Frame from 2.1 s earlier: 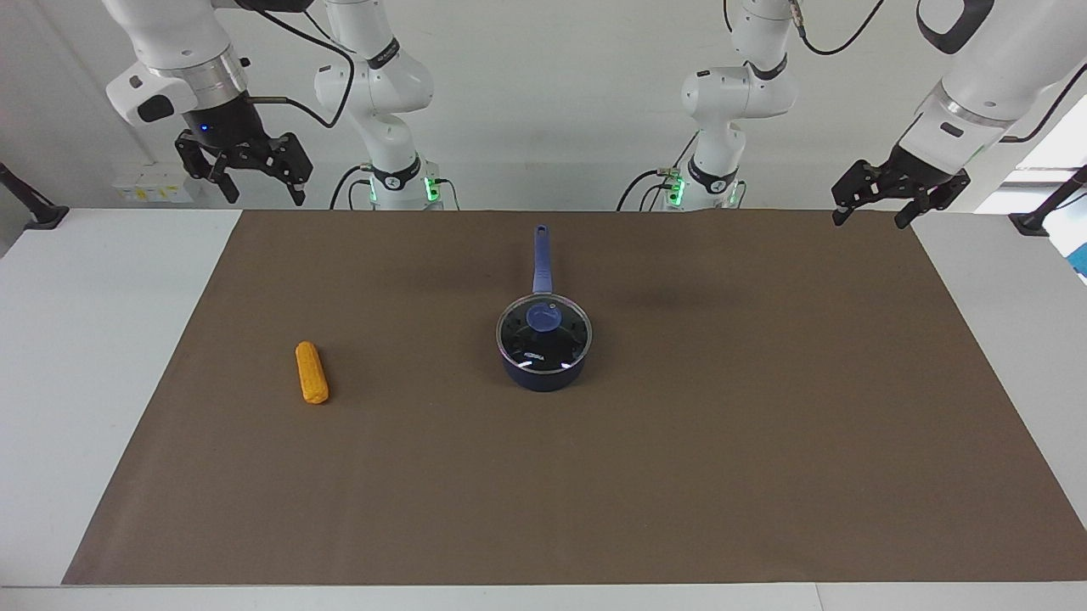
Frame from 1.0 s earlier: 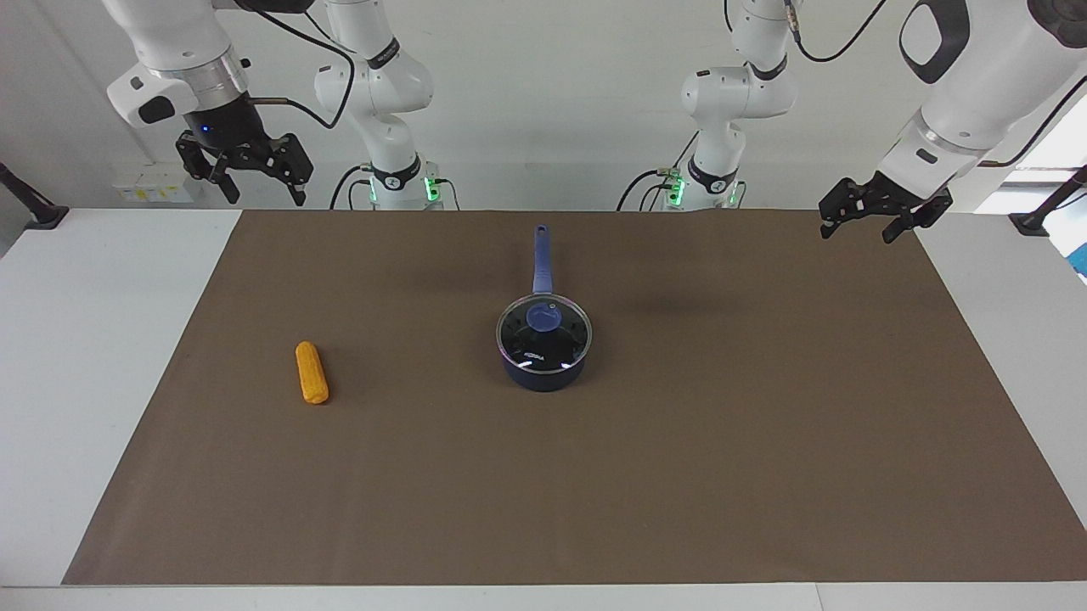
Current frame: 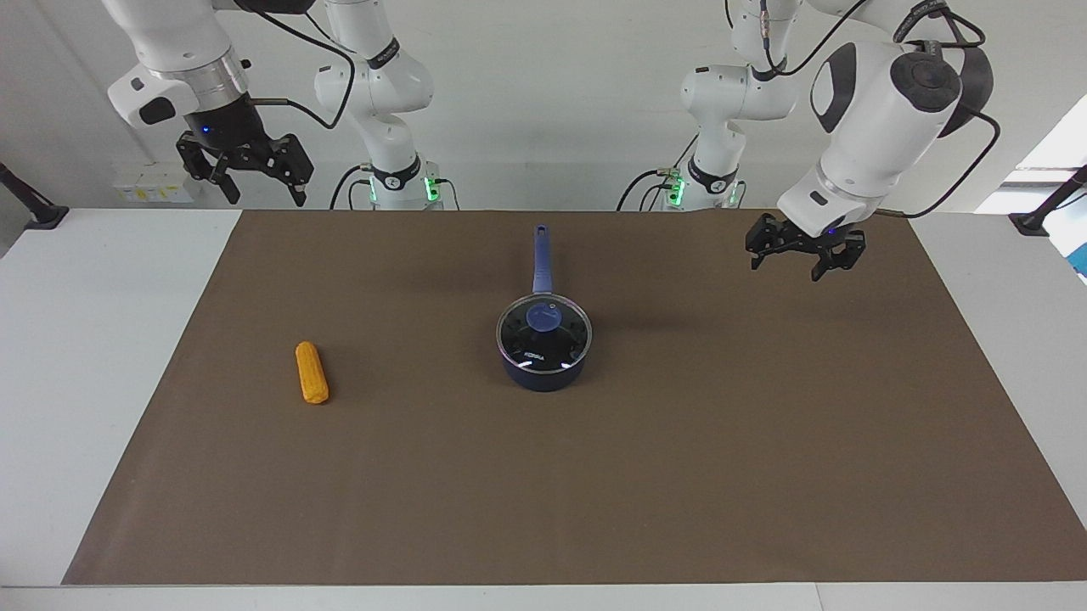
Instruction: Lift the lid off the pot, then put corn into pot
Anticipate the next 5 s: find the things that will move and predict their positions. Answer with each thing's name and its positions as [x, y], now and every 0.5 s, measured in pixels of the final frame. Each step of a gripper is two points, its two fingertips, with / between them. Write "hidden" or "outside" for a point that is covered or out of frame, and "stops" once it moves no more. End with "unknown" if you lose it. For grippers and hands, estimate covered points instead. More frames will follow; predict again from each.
glass lid with blue knob: [543, 333] [543, 333] [543, 333] [543, 333] [543, 333] [543, 333] [546, 333] [567, 339] [633, 354] [723, 359] [786, 331]
yellow corn cob: [311, 372] [311, 372] [311, 372] [311, 372] [311, 372] [311, 372] [308, 374] [298, 358] [308, 303] [388, 287] [494, 291]
robot's left gripper: [718, 274]/[773, 288] [653, 297]/[703, 315] [597, 309]/[645, 324] [537, 301]/[585, 311] [523, 323]/[570, 330] [521, 322]/[568, 329] [530, 326]/[561, 331] [554, 330]/[587, 333] [641, 353]/[676, 355] [728, 350]/[762, 354] [778, 323]/[812, 330]
robot's right gripper: [235, 199]/[297, 201] [239, 221]/[302, 219] [251, 310]/[308, 299] [263, 373]/[316, 357] [278, 389]/[327, 371] [284, 388]/[328, 372] [299, 389]/[318, 382] [287, 369]/[307, 362] [295, 298]/[318, 293] [397, 289]/[419, 286] [487, 293]/[508, 291]

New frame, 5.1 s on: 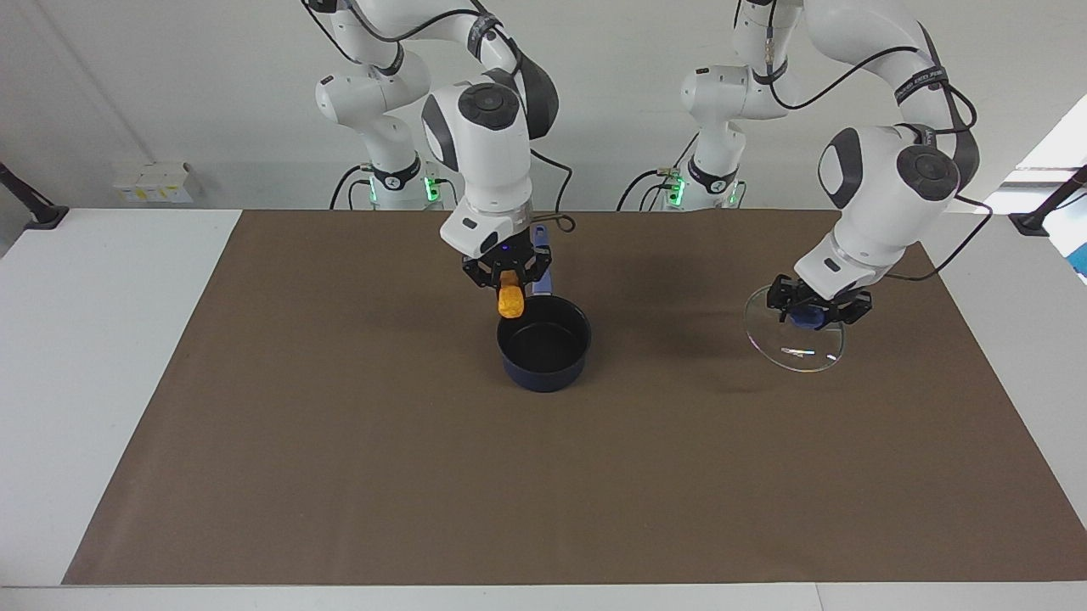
yellow corn cob: [510, 292] [527, 304] [547, 326] [548, 339] [540, 343] stops
robot's left gripper: [786, 319]/[819, 326] [812, 303]/[844, 310] [799, 314]/[828, 320] [803, 319]/[849, 328] [834, 323]/[885, 328] [822, 315]/[875, 314] [831, 280]/[888, 280] [829, 253]/[886, 254] [829, 247]/[885, 247] [836, 240]/[894, 241] [836, 246]/[895, 248]
robot's right gripper: [495, 295]/[515, 293] [535, 322]/[554, 320] [543, 341]/[561, 339] [539, 345]/[557, 343] [527, 347]/[561, 343] [497, 334]/[548, 331] [391, 285]/[450, 285] [319, 247]/[378, 246] [250, 239]/[308, 241] [222, 196]/[285, 198] [229, 195]/[292, 196]

